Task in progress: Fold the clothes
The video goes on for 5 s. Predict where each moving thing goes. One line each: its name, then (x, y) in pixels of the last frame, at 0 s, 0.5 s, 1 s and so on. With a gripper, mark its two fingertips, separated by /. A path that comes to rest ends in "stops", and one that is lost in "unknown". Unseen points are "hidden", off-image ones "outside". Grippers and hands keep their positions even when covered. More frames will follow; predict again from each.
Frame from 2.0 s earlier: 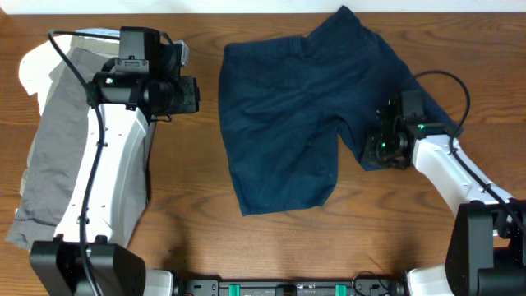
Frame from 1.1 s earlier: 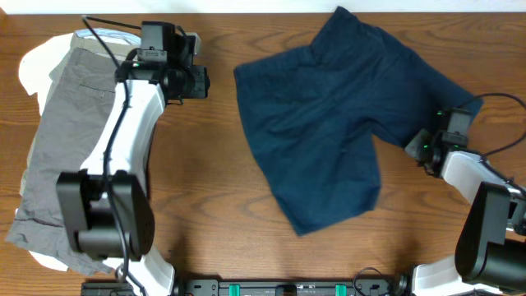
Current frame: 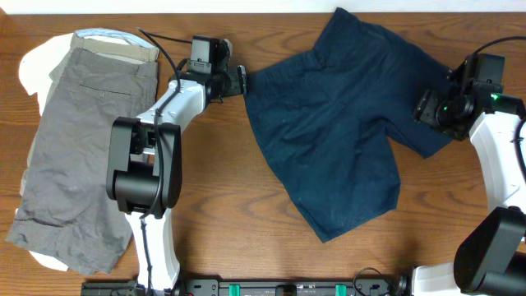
navy blue shorts: (355, 113) (355, 113) (356, 113) (333, 125) (308, 138) (307, 139) (314, 140) (327, 139) (334, 137) stops
robot's left gripper: (226, 82)/(248, 80) (238, 87)/(259, 84) (246, 89)/(247, 89) (210, 125)/(212, 125) (200, 149)/(204, 148) (185, 137)/(190, 136) (183, 129)/(191, 129) (183, 129)/(191, 128) (182, 133)/(191, 132) (165, 153)/(185, 151) (188, 178)/(202, 171)
robot's right gripper: (415, 111)/(440, 123) (414, 118)/(438, 129) (410, 118)/(434, 129) (398, 115)/(421, 126) (350, 140)/(374, 146) (342, 172)/(362, 176) (356, 183)/(368, 187) (389, 150)/(403, 159) (389, 126)/(416, 141) (394, 166)/(430, 185) (382, 204)/(410, 230)

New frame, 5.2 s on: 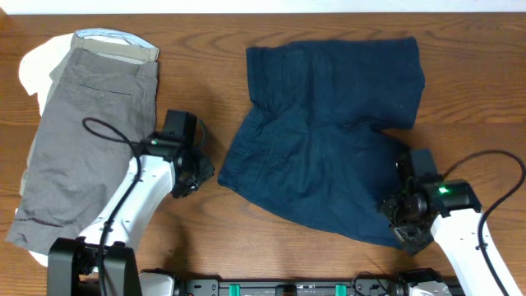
navy blue shorts: (334, 137) (334, 137) (334, 137) (334, 137) (334, 137) (328, 136) (317, 135) (306, 134) (302, 138) (305, 141) (306, 139)
robot's left gripper: (192, 183)/(204, 175) (213, 175)/(223, 166) (224, 176)/(224, 175) (224, 170)/(225, 169) (224, 168)/(225, 168) (224, 168)/(225, 168) (220, 169)/(220, 169) (200, 166)/(201, 166) (187, 178)/(188, 178) (181, 175)/(182, 174) (182, 128)/(182, 128)
robot's right gripper: (384, 214)/(404, 241) (385, 218)/(400, 246) (385, 219)/(401, 248) (388, 225)/(402, 251) (384, 226)/(396, 251) (377, 229)/(386, 246) (377, 243)/(377, 243) (378, 194)/(378, 194) (406, 183)/(406, 183) (409, 151)/(409, 151) (380, 100)/(380, 100)

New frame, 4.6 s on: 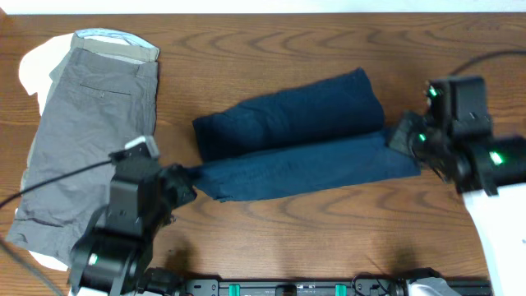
navy blue shorts: (306, 141) (305, 138) (301, 128) stops
robot's left gripper: (180, 168)/(181, 168) (185, 116)/(186, 116) (192, 93)/(193, 93) (179, 102)/(199, 91) (173, 110)/(211, 97) (197, 139)/(233, 135) (203, 149)/(204, 148) (182, 152)/(197, 148) (180, 156)/(212, 150) (195, 149)/(225, 146) (214, 150)/(215, 150)
robot's right gripper: (400, 134)/(400, 134) (376, 91)/(376, 91) (360, 74)/(360, 74) (336, 60)/(361, 69) (335, 62)/(373, 65) (351, 85)/(387, 85) (357, 99)/(357, 99) (361, 107)/(361, 107) (363, 114)/(363, 114) stops

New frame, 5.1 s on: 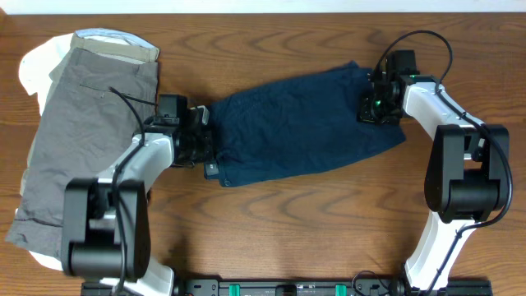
navy blue shorts: (300, 127) (284, 132) (279, 136) (274, 135) (272, 134) (274, 134) (287, 132) (302, 129) stops
robot's left gripper: (213, 151)/(214, 151) (196, 147)/(197, 147) (194, 153)/(195, 153) (192, 148)/(193, 148) (192, 139)/(192, 139) (198, 138)/(198, 138) (232, 119)/(233, 119) (287, 103)/(288, 103) (324, 105)/(327, 106) (316, 94)/(340, 98) (262, 86)/(288, 89)
robot's right gripper: (362, 118)/(362, 118) (350, 122)/(350, 122) (347, 115)/(347, 115) (348, 113)/(348, 113) (346, 114)/(346, 114) (340, 118)/(340, 118) stops

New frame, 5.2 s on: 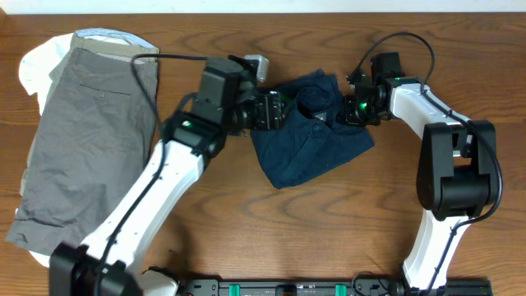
navy blue shorts: (306, 127) (306, 127) (306, 127) (308, 126) (298, 128) (275, 135) (265, 137) (265, 138) (266, 144) (266, 150) (269, 155)
robot's left gripper: (266, 100)/(292, 104) (279, 113)/(306, 118) (289, 108)/(309, 113) (303, 115)/(304, 115) (286, 85)/(287, 85) (240, 97)/(241, 97) (247, 98)/(247, 99) (246, 101)/(247, 101) (246, 102)/(247, 102) (246, 103)/(247, 103) (257, 114)/(258, 114)
robot's right gripper: (339, 120)/(339, 120) (337, 120)/(339, 120) (337, 120)/(339, 120) (338, 121)/(338, 121) (337, 125)/(337, 125) (316, 127)/(316, 127) (302, 128)/(302, 128) (304, 122)/(304, 122) (290, 107)/(299, 109) (278, 126)/(278, 126) (288, 140)/(290, 140)

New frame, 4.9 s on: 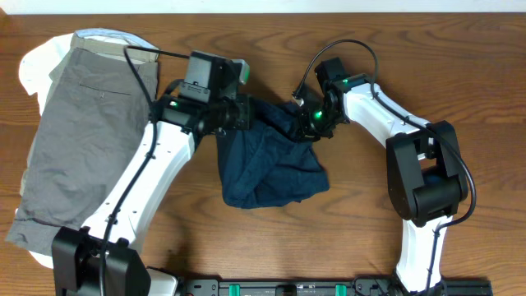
navy blue shorts: (267, 155) (277, 156) (282, 155) (285, 155) (292, 155) (289, 154) (288, 154) (289, 154) (294, 151) (299, 148) (300, 147)
robot's left gripper: (252, 110)/(253, 110) (269, 121)/(270, 121) (269, 121)/(270, 121) (273, 125)/(274, 125) (301, 137)/(315, 145) (270, 103)/(304, 116) (195, 74)/(236, 75) (195, 76)/(235, 77) (196, 80)/(235, 80) stops
robot's right gripper: (288, 141)/(288, 141) (292, 138)/(303, 140) (299, 137)/(313, 139) (310, 119)/(325, 124) (338, 96)/(356, 104) (334, 104)/(352, 110) (290, 135)/(307, 126) (296, 142)/(308, 136) (315, 135)/(315, 135) (310, 126)/(331, 121) (305, 146)/(321, 136)

